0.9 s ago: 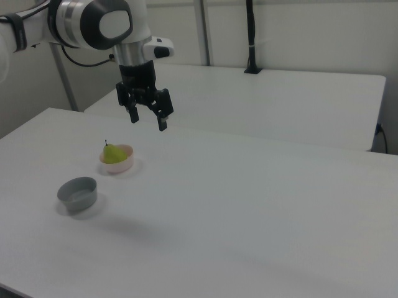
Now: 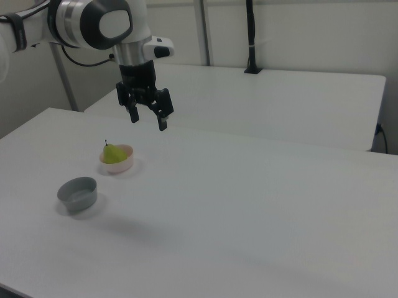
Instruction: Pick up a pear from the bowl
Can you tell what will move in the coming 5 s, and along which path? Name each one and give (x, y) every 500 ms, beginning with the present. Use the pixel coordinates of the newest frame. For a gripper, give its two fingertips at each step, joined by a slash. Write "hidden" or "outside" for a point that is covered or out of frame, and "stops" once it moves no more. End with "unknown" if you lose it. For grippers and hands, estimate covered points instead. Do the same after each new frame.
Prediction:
green pear: (114, 155) (114, 155) (114, 155) (114, 155) (114, 155) (114, 155) (114, 156) (115, 154) (116, 143) (119, 122) (140, 141)
gripper: (163, 129)/(137, 122) (143, 127)/(117, 122) (117, 118)/(92, 116) (120, 127)/(98, 125) (116, 145)/(95, 144) (120, 150)/(99, 150) (123, 159)/(105, 158) (122, 159)/(106, 158) (121, 136)/(105, 135) (125, 123)/(108, 120) (165, 138)/(146, 135)

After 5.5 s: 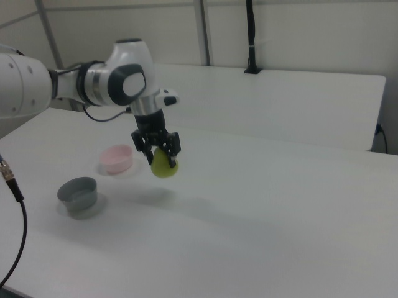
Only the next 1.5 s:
green pear: (164, 163) (171, 177) (175, 184) (175, 184)
gripper: (173, 167)/(154, 164) (181, 185)/(162, 184) (186, 182)/(162, 181) (181, 145)/(155, 144)

